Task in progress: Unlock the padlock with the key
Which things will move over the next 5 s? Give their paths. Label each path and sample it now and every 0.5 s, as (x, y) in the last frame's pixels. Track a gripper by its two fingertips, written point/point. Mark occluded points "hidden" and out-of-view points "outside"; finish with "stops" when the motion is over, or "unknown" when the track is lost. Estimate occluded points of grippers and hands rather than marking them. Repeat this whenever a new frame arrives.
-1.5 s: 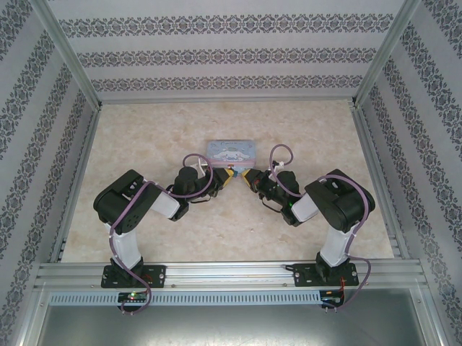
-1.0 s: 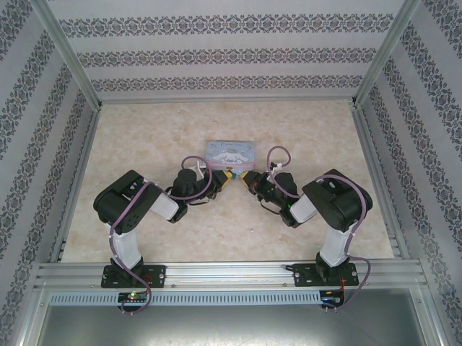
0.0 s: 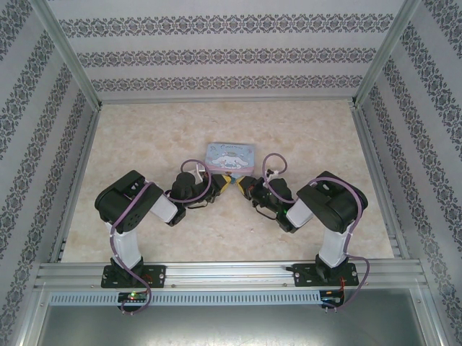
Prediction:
light blue cartoon tin box: (230, 161) (231, 163) (233, 164) (235, 166) stops
small blue padlock: (232, 180) (232, 184) (234, 186) stops
small metal key: (237, 184) (237, 189) (240, 190) (241, 191) (242, 193) hidden hidden hidden hidden hidden hidden
robot's right gripper: (237, 181)/(237, 181) (235, 181)/(237, 189) (245, 188)/(248, 197) (248, 182)/(260, 182) (243, 203)/(252, 197) (240, 199)/(247, 194) (243, 194)/(245, 192) (239, 193)/(243, 191) (238, 194)/(247, 188) (240, 198)/(247, 192) (242, 192)/(242, 192)

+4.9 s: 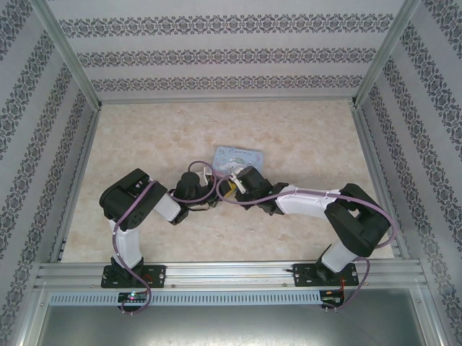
light blue cartoon tin box: (238, 167) (238, 166) (237, 167) (237, 168) (235, 163) stops
small metal key: hidden hidden (243, 198) hidden hidden (236, 194) stops
robot's left gripper: (234, 187)/(234, 187) (234, 186)/(234, 186) (230, 192)/(233, 188) (215, 188)/(226, 182) (199, 186)/(218, 181) (199, 168)/(220, 164) (196, 165)/(217, 160) (197, 164)/(218, 160) (197, 164)/(218, 159) (195, 163)/(216, 158) (200, 162)/(224, 165)
robot's right gripper: (241, 192)/(243, 190) (238, 194)/(244, 190) (242, 189)/(253, 188) (238, 194)/(251, 195) (241, 181)/(253, 184) (242, 171)/(253, 174) (242, 187)/(249, 189) (238, 186)/(244, 187) (235, 183)/(240, 184) (235, 183)/(236, 183) (241, 186)/(242, 186)

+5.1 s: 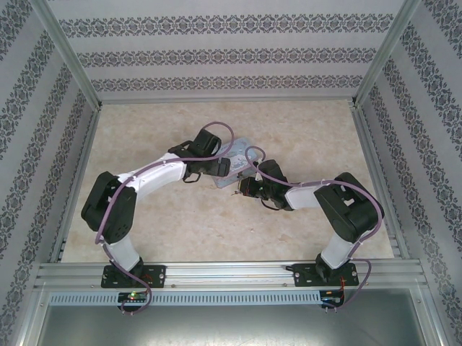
light blue cartoon tin box: (232, 162) (233, 162) (233, 160) (233, 158) (232, 155) (232, 153) (232, 151) (232, 149) (232, 150) (232, 153) (232, 156)
small blue padlock: (241, 185) (242, 184) (243, 180) (244, 175) (246, 169) (248, 163) (251, 156) (258, 150) (262, 162) (264, 177) (267, 192)
small metal key: (236, 192) (236, 192) (237, 188) (240, 183) (242, 177) (246, 171) (249, 164) (254, 157) (259, 169) (261, 184) (263, 199)
robot's left gripper: (200, 163)/(224, 167) (200, 164)/(224, 170) (201, 163)/(225, 169) (202, 163)/(225, 168) (204, 161)/(227, 166) (206, 161)/(228, 166) (207, 160)/(229, 165) (209, 160)/(229, 165) (208, 160)/(230, 165) (205, 168)/(229, 174) (200, 159)/(225, 165)
robot's right gripper: (241, 186)/(242, 186) (242, 185)/(242, 186) (242, 183)/(242, 184) (241, 178)/(242, 179) (247, 164)/(247, 165) (250, 162)/(250, 162) (250, 161)/(251, 162) (256, 144)/(257, 144) (262, 166)/(263, 167) (263, 194)/(264, 195) (270, 194)/(278, 203)

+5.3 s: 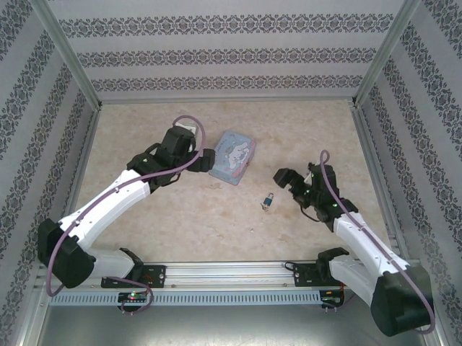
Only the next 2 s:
robot's left gripper: (182, 151)/(209, 155) (136, 148)/(165, 149) (130, 167)/(156, 167) (135, 165)/(160, 165) (136, 162)/(161, 162)
robot's right gripper: (276, 176)/(291, 191) (302, 151)/(326, 162) (313, 154)/(338, 161) (300, 164)/(325, 165) (297, 157)/(321, 158)

